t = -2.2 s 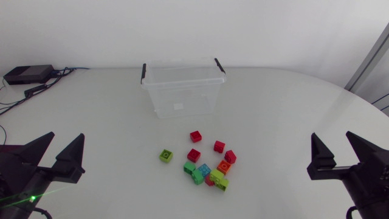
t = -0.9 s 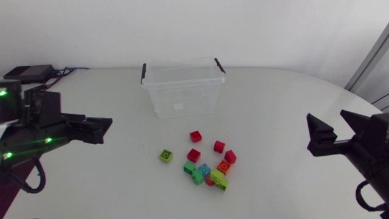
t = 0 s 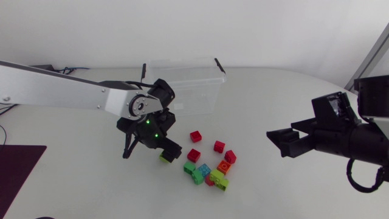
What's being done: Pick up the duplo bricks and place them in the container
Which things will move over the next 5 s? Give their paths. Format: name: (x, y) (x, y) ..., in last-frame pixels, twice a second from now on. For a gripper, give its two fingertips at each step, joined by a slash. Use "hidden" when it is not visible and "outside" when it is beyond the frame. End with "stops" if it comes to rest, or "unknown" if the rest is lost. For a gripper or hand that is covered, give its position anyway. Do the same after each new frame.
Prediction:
lime duplo brick: (166, 156) (161, 131) (156, 106) (160, 82) (168, 60) (184, 103) (189, 103) (189, 104) (189, 104) (189, 104) hidden
lime duplo brick: (216, 176) (216, 176) (216, 176) (216, 173) (216, 166) (221, 109) (213, 61) (204, 69) (200, 102) stops
robot's left gripper: (155, 150)/(173, 162) (162, 156)/(168, 161) (151, 123)/(159, 126) (156, 79)/(164, 82) (162, 64)/(170, 65) (152, 62)/(172, 65) (152, 96)/(170, 113) (175, 130)/(186, 155) (187, 136)/(197, 157) (191, 127)/(200, 145) (191, 128)/(199, 143)
robot's right gripper: (264, 138)/(290, 129) (243, 163)/(261, 145) (217, 195)/(229, 172) (213, 188)/(221, 174) (217, 176)/(221, 169) (220, 119)/(225, 114) (212, 69)/(217, 66) (199, 69)/(208, 64) (221, 63)/(243, 50) (233, 132)/(252, 114) (234, 150)/(251, 130)

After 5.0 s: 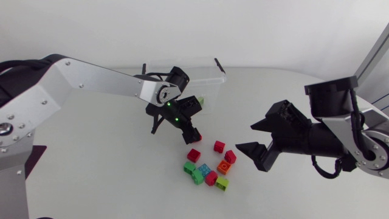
red duplo brick: (196, 136) (196, 136) (196, 135) (188, 97) (181, 83) (179, 100) (178, 101) (178, 101) (178, 101) (178, 101) hidden
red duplo brick: (219, 147) (219, 147) (219, 147) (219, 147) (220, 142) (222, 134) (220, 82) (211, 65) (201, 85) (192, 106) (192, 106)
robot's left gripper: (191, 128)/(199, 143) (190, 134)/(195, 145) (193, 136)/(196, 142) (187, 102)/(190, 108) (173, 58)/(180, 62) (167, 72)/(181, 79) (154, 53)/(174, 66) (164, 117)/(175, 139) (174, 139)/(179, 165) (184, 152)/(183, 178) (188, 162)/(185, 180)
robot's right gripper: (234, 150)/(251, 130) (235, 153)/(251, 133) (233, 159)/(247, 139) (218, 154)/(229, 136) (214, 156)/(223, 142) (219, 144)/(222, 139) (219, 87)/(223, 82) (208, 71)/(213, 68) (203, 72)/(217, 62) (245, 109)/(264, 94) (248, 143)/(265, 126)

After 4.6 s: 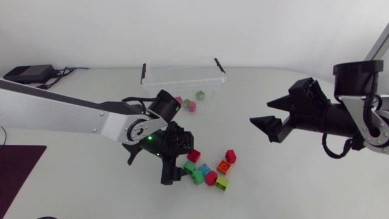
lime duplo brick: (187, 103) (187, 103) (187, 103) (187, 103) (187, 103) (187, 103) (187, 103) (187, 103) (187, 103) (192, 99) (194, 97)
green duplo brick: (190, 168) (190, 168) (189, 171) (174, 113) (176, 97) (177, 82) (177, 73) (177, 72) (176, 60) (167, 93) (165, 112)
red duplo brick: (230, 157) (230, 157) (230, 157) (230, 157) hidden hidden (235, 152) hidden (236, 151) stops
orange duplo brick: (224, 167) (224, 167) (224, 167) (224, 167) (224, 164) (225, 160) stops
robot's left gripper: (187, 152)/(185, 178) (189, 164)/(186, 180) (189, 171)/(187, 177) (176, 112)/(177, 119) (177, 72)/(181, 77) (179, 75)/(183, 79) (177, 74)/(181, 79) (177, 74)/(181, 78) (175, 58)/(179, 62) (170, 62)/(182, 69) (159, 65)/(179, 78)
robot's right gripper: (247, 122)/(266, 106) (248, 143)/(265, 126) (236, 158)/(251, 140) (224, 163)/(238, 149) (227, 160)/(235, 154) (226, 159)/(238, 150) (231, 158)/(249, 145) (232, 157)/(249, 144) (231, 154)/(245, 142) (236, 158)/(244, 141) (236, 160)/(238, 149)

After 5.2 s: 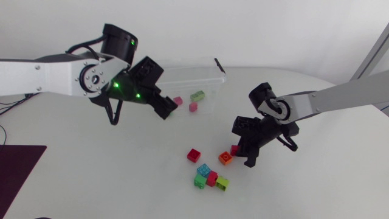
red duplo brick: (178, 101) (178, 101) hidden hidden hidden hidden (177, 101) (177, 101) (184, 101) (188, 100) (188, 100)
red duplo brick: (236, 151) (244, 133) (245, 128) (246, 101) (230, 72) (214, 81) (201, 97) (198, 101) stops
red duplo brick: (194, 155) (194, 155) (194, 155) (193, 155) hidden hidden (169, 58) (167, 59) (166, 85) (167, 105) (167, 105)
robot's left gripper: (161, 94)/(178, 111) (179, 138)/(192, 158) (185, 142)/(200, 159) (186, 153)/(196, 163) (183, 154)/(189, 160) (173, 116)/(180, 121) (166, 67)/(174, 71) (163, 65)/(170, 67) (158, 62)/(173, 66) (151, 67)/(172, 78) (160, 124)/(178, 141)
robot's right gripper: (236, 159)/(238, 151) (244, 142)/(246, 136) (245, 137)/(248, 132) (244, 112)/(247, 107) (227, 79)/(231, 76) (208, 73)/(213, 70) (200, 75)/(215, 65) (220, 110)/(237, 94) (223, 156)/(238, 138) (221, 168)/(236, 152) (223, 167)/(231, 158)

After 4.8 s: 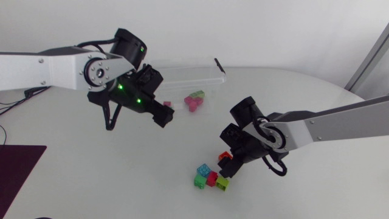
orange duplo brick: (226, 158) (229, 152) (236, 143) (245, 136) (256, 124) (253, 103) (230, 88) (208, 74) (201, 91) (201, 107) (202, 108)
green duplo brick: (200, 181) (200, 181) (200, 181) (200, 181) (200, 181) (196, 164) (184, 122) (171, 79) (170, 65) (177, 78) (187, 105)
robot's left gripper: (153, 109)/(172, 123) (172, 147)/(190, 167) (183, 167)/(200, 185) (190, 178)/(206, 194) (192, 182)/(203, 193) (184, 181)/(192, 188) (158, 138)/(166, 143) (162, 85)/(170, 89) (164, 68)/(172, 70) (160, 66)/(176, 71) (150, 70)/(170, 82)
robot's right gripper: (221, 170)/(233, 156) (228, 160)/(234, 154) (235, 149)/(241, 144) (241, 146)/(248, 141) (257, 125)/(264, 121) (252, 99)/(259, 95) (216, 79)/(223, 76) (201, 68)/(209, 65) (201, 72)/(220, 62) (225, 151)/(239, 129) (223, 198)/(231, 170)

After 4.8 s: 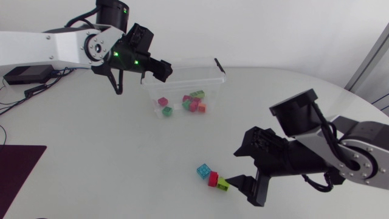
lime duplo brick: (223, 184) (223, 183) (224, 183) (230, 175) (244, 158) (261, 134) (271, 104) (245, 79) (221, 63) (205, 68) (203, 92)
blue duplo brick: (204, 171) (204, 171) (204, 171) (204, 171) (204, 171) hidden (203, 172) hidden hidden (170, 85) (167, 60)
robot's left gripper: (154, 65)/(173, 75) (154, 93)/(171, 111) (169, 123)/(183, 145) (180, 158)/(190, 183) (189, 164)/(200, 186) (192, 166)/(203, 184) (198, 170)/(205, 179) (183, 157)/(189, 164) (172, 125)/(179, 131) (164, 89)/(171, 93) (163, 61)/(171, 64)
robot's right gripper: (226, 185)/(235, 158) (221, 199)/(228, 174) (223, 192)/(226, 183) (230, 181)/(233, 174) (242, 170)/(245, 163) (260, 136)/(264, 131) (271, 110)/(275, 106) (246, 82)/(250, 78) (216, 70)/(220, 67) (202, 70)/(208, 67) (201, 74)/(218, 63)

